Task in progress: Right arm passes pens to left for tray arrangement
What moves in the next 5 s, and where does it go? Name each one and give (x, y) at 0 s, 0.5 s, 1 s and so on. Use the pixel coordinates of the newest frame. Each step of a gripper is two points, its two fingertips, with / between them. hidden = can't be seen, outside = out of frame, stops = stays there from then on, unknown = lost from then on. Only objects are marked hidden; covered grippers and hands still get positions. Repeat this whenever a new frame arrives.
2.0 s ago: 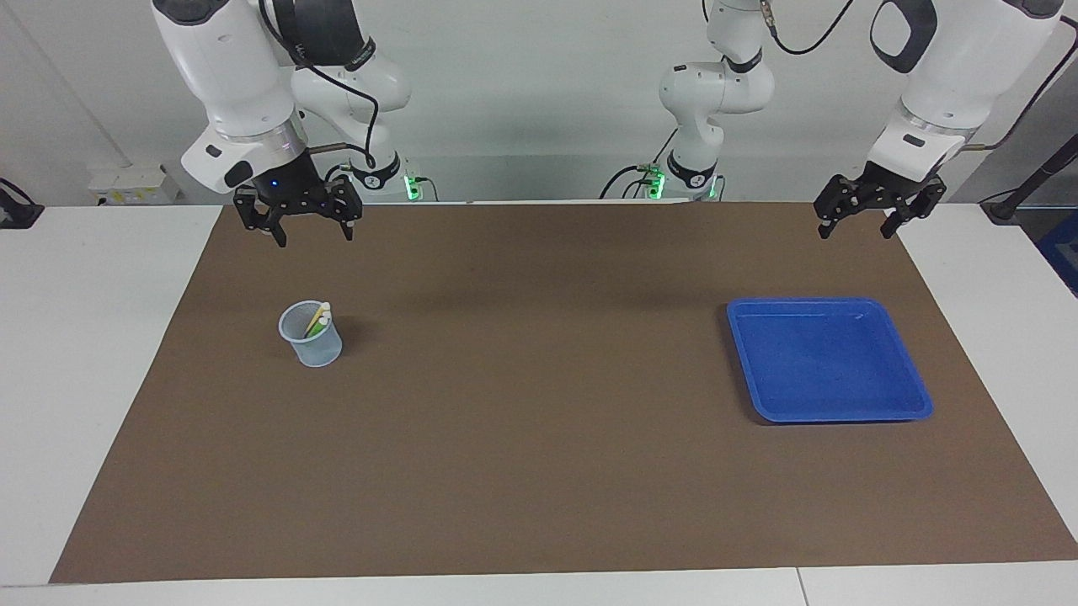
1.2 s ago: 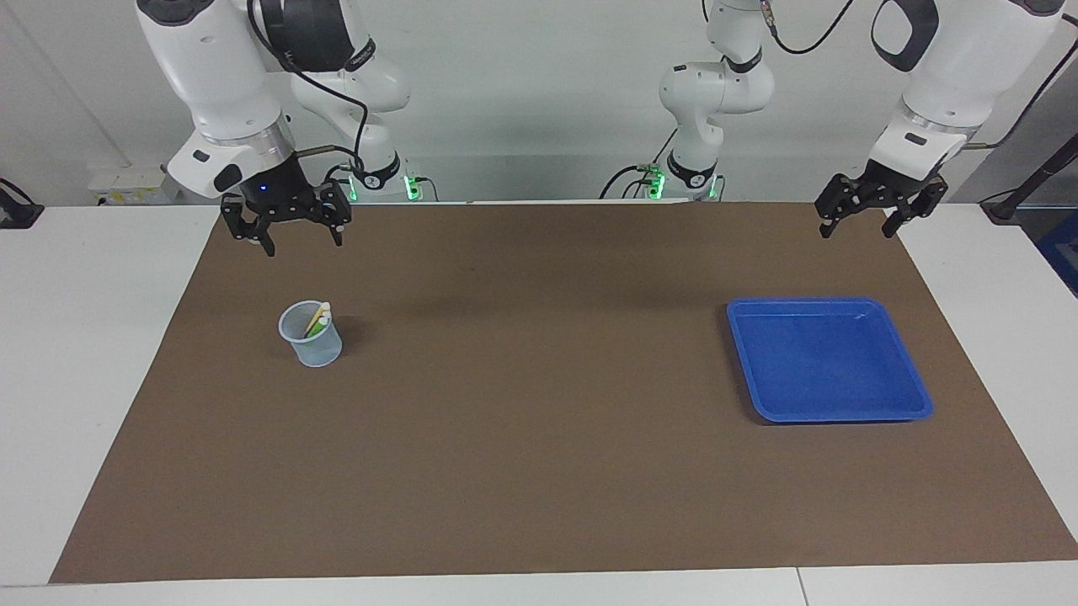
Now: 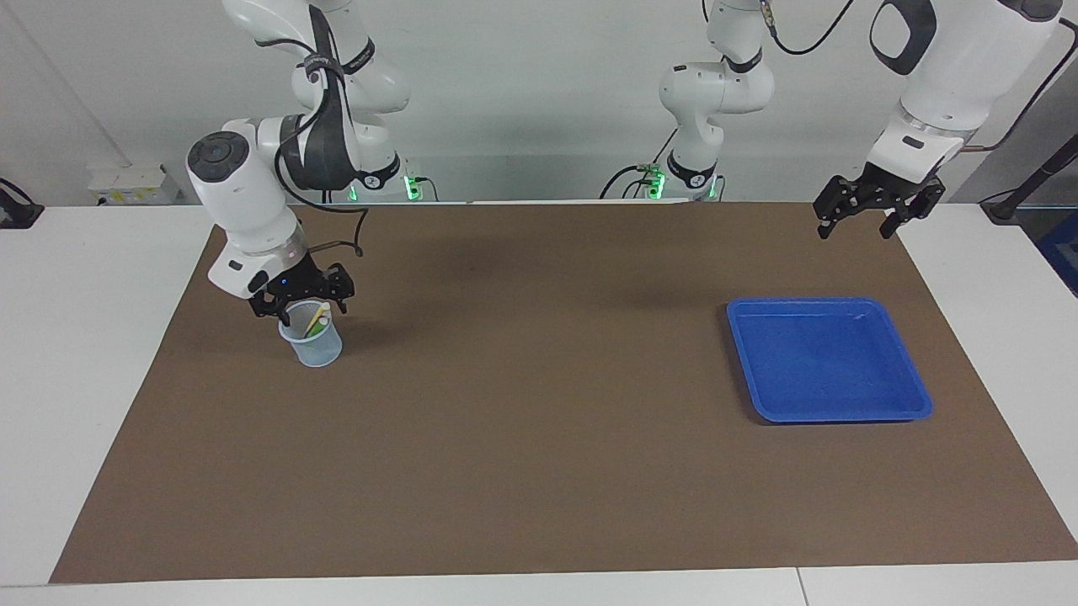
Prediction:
green pen: (315, 330) (315, 330) (315, 330) (315, 329) (312, 322) (297, 302) (328, 278) (418, 276) (513, 276) (564, 278) (572, 278)
robot's left gripper: (827, 233)/(884, 232) (815, 237)/(871, 235) (748, 263)/(789, 256) (688, 267)/(722, 259) (672, 263)/(699, 254) (643, 266)/(666, 256) (649, 267)/(670, 257) (653, 266)/(670, 255) (647, 264)/(651, 247) (619, 257)/(612, 239) (588, 257)/(575, 239)
robot's right gripper: (290, 322)/(342, 310) (296, 324)/(342, 315) (307, 325)/(338, 319) (313, 324)/(327, 322) (298, 313)/(309, 310) (282, 286)/(293, 284) (311, 270)/(323, 266) (392, 265)/(403, 263) (489, 262)/(498, 260) (539, 262)/(547, 260) (546, 260)/(554, 259)

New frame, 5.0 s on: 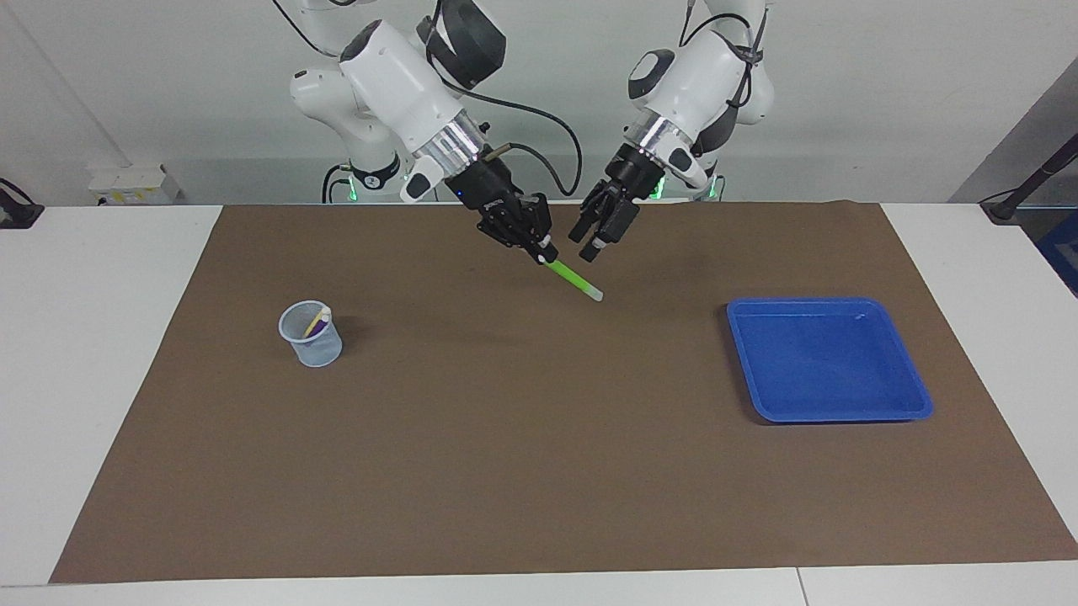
green pen: (573, 278) (574, 278) (574, 278) (574, 276) (576, 278) (573, 277) (572, 278) (608, 280) (682, 278) (751, 285) (778, 306)
robot's left gripper: (586, 259)/(574, 241) (589, 282)/(572, 263) (588, 288)/(572, 273) (578, 294)/(565, 281) (575, 294)/(570, 289) (574, 294)/(570, 290) (569, 294)/(566, 289) (604, 296)/(605, 292) (666, 289)/(672, 287) (748, 287)/(756, 287) (770, 308)/(779, 308)
robot's right gripper: (546, 260)/(554, 259) (547, 260)/(555, 258) (547, 260)/(555, 258) (547, 260)/(555, 258) (547, 260)/(555, 259) (545, 261)/(556, 258) (522, 259)/(560, 251) (431, 276)/(481, 264) (327, 286)/(383, 272) (291, 295)/(346, 283) (291, 316)/(343, 305)

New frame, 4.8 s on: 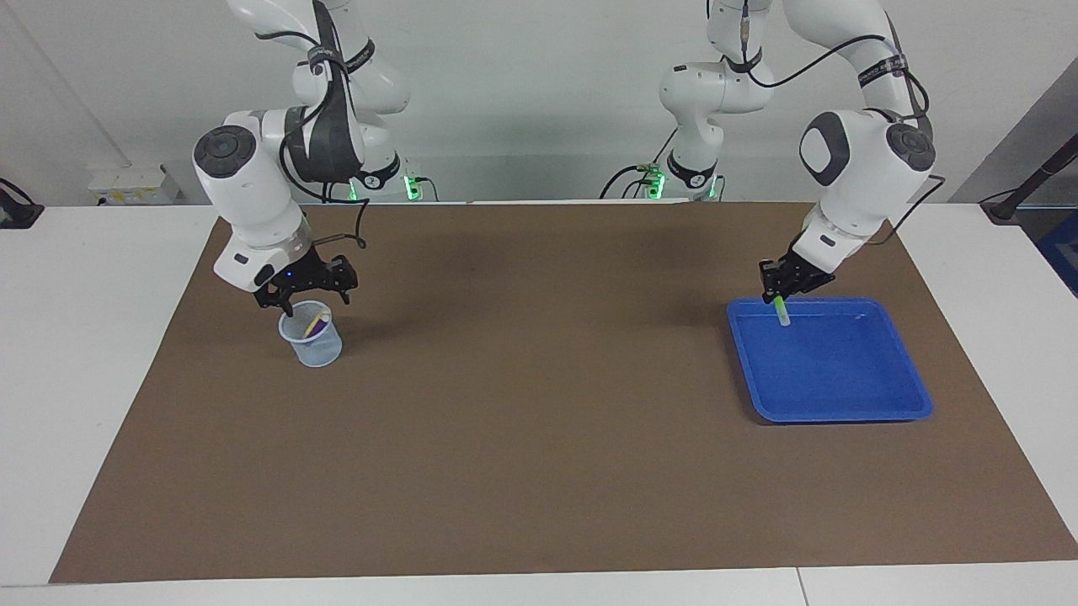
green pen: (778, 300) (776, 318) (776, 332) (774, 342) stops
yellow pen: (312, 327) (312, 327) (312, 327) (314, 327) (316, 324) (312, 315) (314, 294) (336, 272) (443, 281) (541, 286) (583, 281)
robot's left gripper: (767, 298)/(776, 299) (768, 319)/(777, 319) (768, 341)/(777, 341) (767, 348)/(775, 348) (760, 346)/(794, 347) (761, 344)/(799, 345) (776, 327)/(814, 324) (758, 316)/(781, 301) (742, 305)/(744, 284) (702, 309)/(688, 282) (661, 305)/(639, 276)
robot's right gripper: (292, 311)/(344, 299) (293, 321)/(337, 313) (301, 322)/(334, 316) (310, 322)/(325, 319) (308, 316)/(318, 314) (294, 311)/(305, 309) (300, 281)/(311, 278) (349, 259)/(361, 256) (429, 269)/(440, 266) (524, 268)/(533, 266) (564, 258)/(571, 257)

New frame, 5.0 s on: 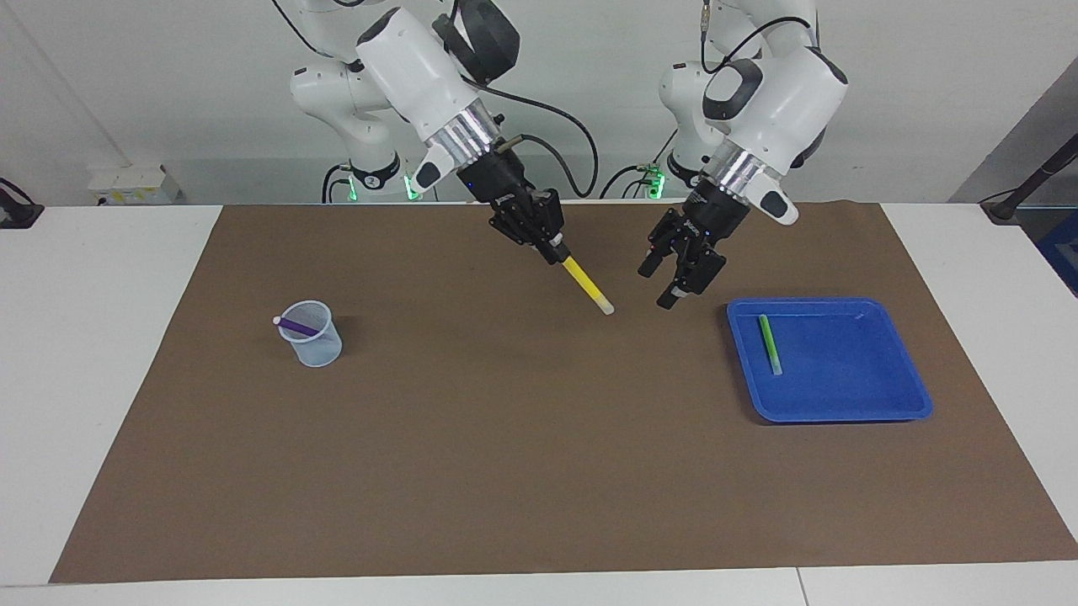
yellow pen: (584, 281) (597, 277) (600, 277) (594, 280) (593, 281) (593, 281) (621, 294) (679, 295) (725, 287) (768, 281) (806, 288)
robot's left gripper: (660, 305)/(637, 276) (635, 298)/(609, 270) (619, 296)/(595, 272) (603, 294)/(595, 285) (599, 292)/(593, 286) (600, 293)/(595, 287) (629, 303)/(624, 298) (682, 307)/(681, 302) (735, 291)/(737, 287) (788, 280)/(795, 278) (817, 299)/(825, 298)
robot's right gripper: (565, 258)/(573, 256) (571, 256)/(578, 254) (570, 256)/(578, 254) (569, 257)/(576, 255) (566, 259)/(573, 257) (562, 257)/(580, 252) (519, 263)/(559, 254) (394, 278)/(446, 266) (303, 283)/(357, 270) (277, 310)/(328, 295) (259, 327)/(306, 309)

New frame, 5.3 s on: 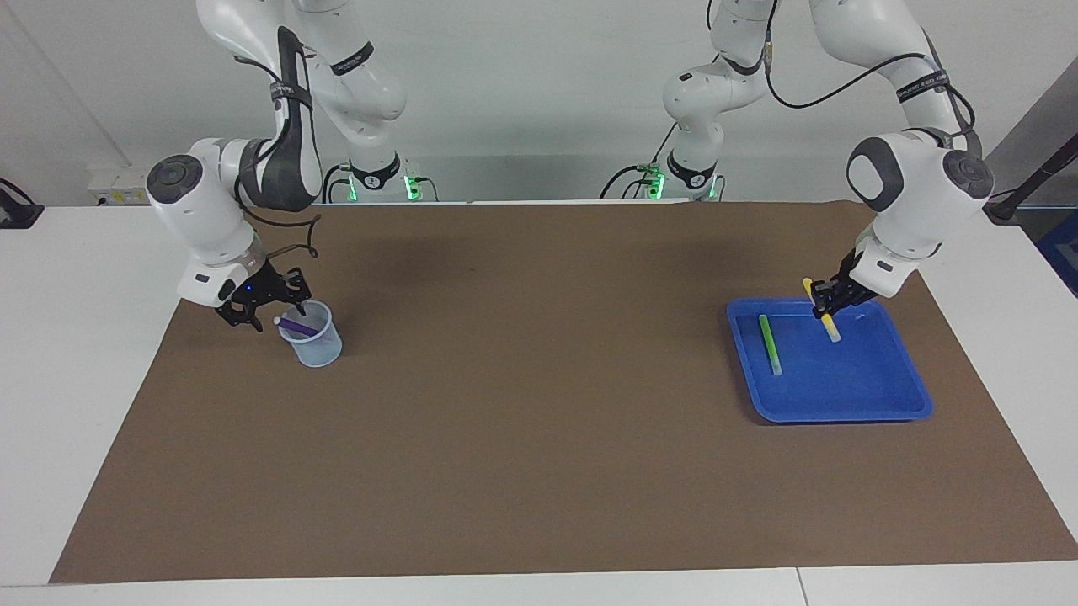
yellow pen: (822, 310) (820, 339) (817, 350) stops
purple pen: (302, 330) (302, 330) (302, 330) (302, 330) (303, 330) (305, 328) (309, 319) (323, 296) (393, 272) (499, 272) (560, 274)
robot's left gripper: (820, 317)/(828, 316) (821, 344)/(829, 343) (816, 355)/(824, 354) (806, 355)/(837, 352) (815, 345)/(849, 343) (826, 325)/(858, 318) (810, 308)/(824, 293) (790, 296)/(781, 274) (750, 301)/(727, 274) (697, 294)/(674, 265) (641, 285)/(617, 256)
robot's right gripper: (261, 328)/(300, 313) (269, 326)/(295, 317) (267, 326)/(293, 318) (272, 327)/(297, 321) (277, 326)/(292, 322) (279, 321)/(292, 317) (286, 315)/(296, 312) (318, 288)/(328, 283) (413, 264)/(423, 260) (493, 264)/(503, 261) (554, 266)/(563, 263)

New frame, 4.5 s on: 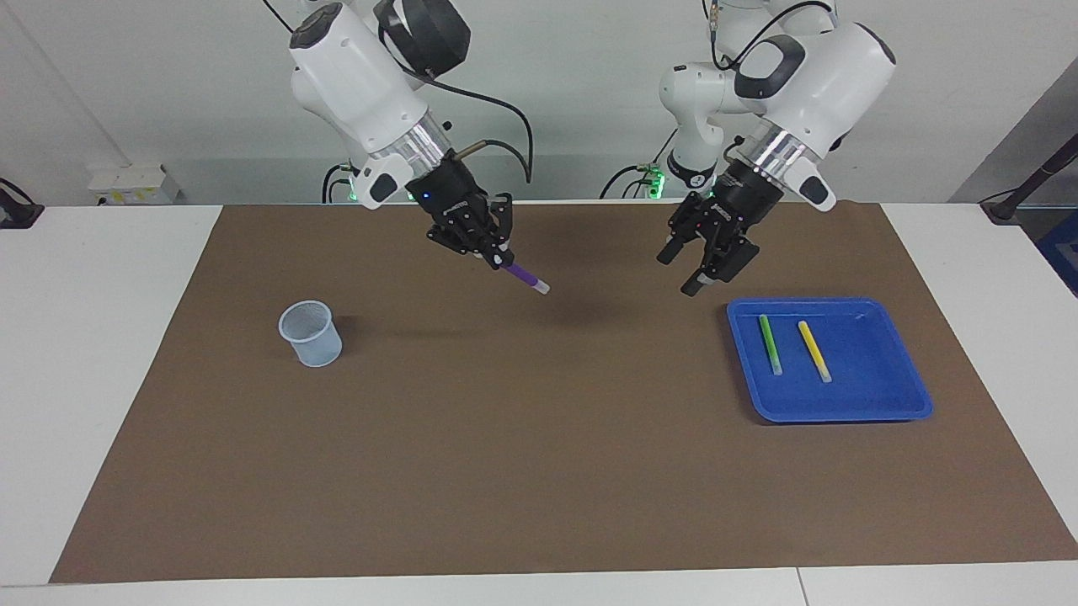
purple pen: (520, 273) (564, 274) (592, 275) (591, 276) (591, 276) (591, 277) (589, 280) (588, 283) (592, 285) (620, 292) (691, 283)
robot's left gripper: (692, 293)/(668, 264) (638, 285)/(614, 256) (620, 290)/(596, 262) (618, 295)/(592, 270) (620, 298)/(592, 274) (614, 301)/(588, 277) (599, 297)/(590, 288) (595, 295)/(589, 289) (600, 297)/(593, 291) (622, 305)/(618, 299) (694, 293)/(695, 288)
robot's right gripper: (498, 265)/(508, 262) (559, 265)/(568, 263) (570, 264)/(579, 262) (568, 265)/(577, 263) (568, 266)/(577, 264) (567, 266)/(576, 264) (566, 267)/(575, 265) (564, 269)/(573, 267) (553, 269)/(581, 263) (499, 278)/(545, 268) (413, 259)/(466, 251)

